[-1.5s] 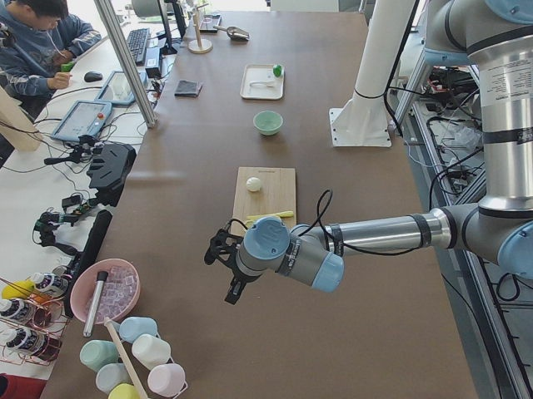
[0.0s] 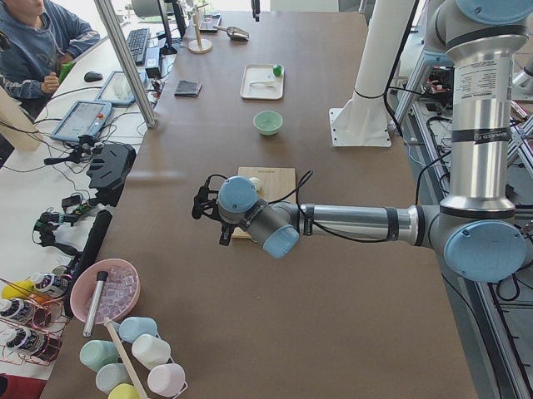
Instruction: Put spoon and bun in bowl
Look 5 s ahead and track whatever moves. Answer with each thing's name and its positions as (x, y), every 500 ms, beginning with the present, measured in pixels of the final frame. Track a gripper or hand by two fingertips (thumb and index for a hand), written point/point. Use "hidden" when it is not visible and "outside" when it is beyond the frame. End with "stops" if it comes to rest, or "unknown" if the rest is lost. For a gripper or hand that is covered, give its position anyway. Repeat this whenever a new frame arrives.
white spoon: (262, 83) (262, 83) (262, 83) (262, 83) (262, 83) (260, 87) (258, 93) (259, 105) (260, 117) stops
left gripper: (223, 245)/(225, 242) (225, 221)/(227, 218) (228, 197)/(229, 194) (229, 190)/(230, 187) (229, 188)/(230, 185) (229, 187)/(230, 184) (229, 186)/(231, 183) (231, 185)/(233, 182) (233, 185)/(234, 181) (242, 187)/(243, 181) (253, 190)/(254, 180)
right gripper: (257, 22)/(256, 18) (258, 49)/(257, 45) (260, 76)/(259, 73) (259, 83)/(259, 80) (258, 85)/(258, 82) (254, 88)/(254, 85) (250, 92)/(250, 89) (249, 97)/(252, 94) (247, 103)/(254, 100) (245, 98)/(254, 95) (244, 91)/(254, 86)

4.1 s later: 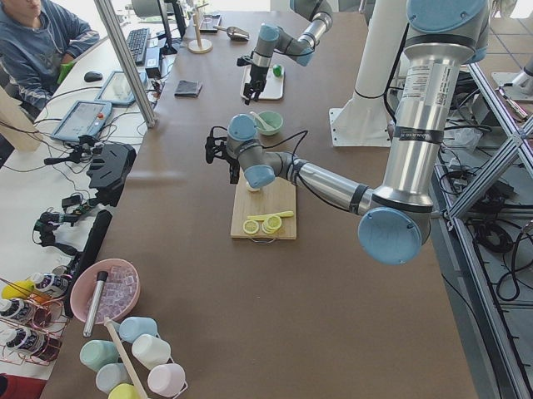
round white bun: (254, 184) (254, 184) (254, 182) (253, 178) (253, 175) hidden hidden hidden hidden (272, 127) (272, 127)
left gripper: (233, 185)/(235, 181) (245, 188)/(246, 181) (253, 189)/(254, 179) (254, 183)/(255, 175) (256, 174)/(257, 166) (261, 160)/(262, 152) (266, 146)/(267, 138) (257, 160)/(259, 154) (228, 219)/(230, 215) (209, 261)/(211, 258) (201, 282)/(204, 278)
right gripper: (247, 104)/(255, 101) (245, 96)/(254, 92) (244, 91)/(254, 86) (245, 91)/(255, 86) (244, 87)/(254, 81) (243, 75)/(251, 70) (241, 64)/(249, 59) (243, 49)/(249, 45) (251, 28)/(254, 25) (257, 16)/(259, 13) (261, 13)/(262, 10)

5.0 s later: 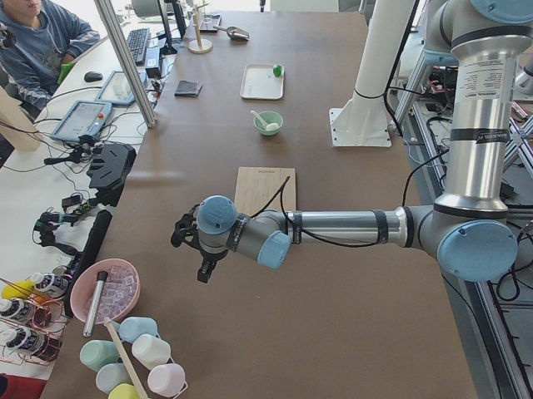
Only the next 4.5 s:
left gripper: (202, 283)/(204, 278) (201, 281)/(201, 274) (210, 290)/(210, 282) (220, 299)/(220, 291) (224, 299)/(224, 292) (229, 299)/(229, 292) (233, 299)/(233, 292) (232, 302)/(232, 294) (231, 304)/(231, 297) (230, 306)/(230, 299)
hand on the left: outside (41, 89)/(47, 95) (31, 58)/(38, 61) (20, 23)/(29, 23) (34, 38)/(42, 38) (49, 54)/(55, 56) (63, 70)/(68, 73) stops

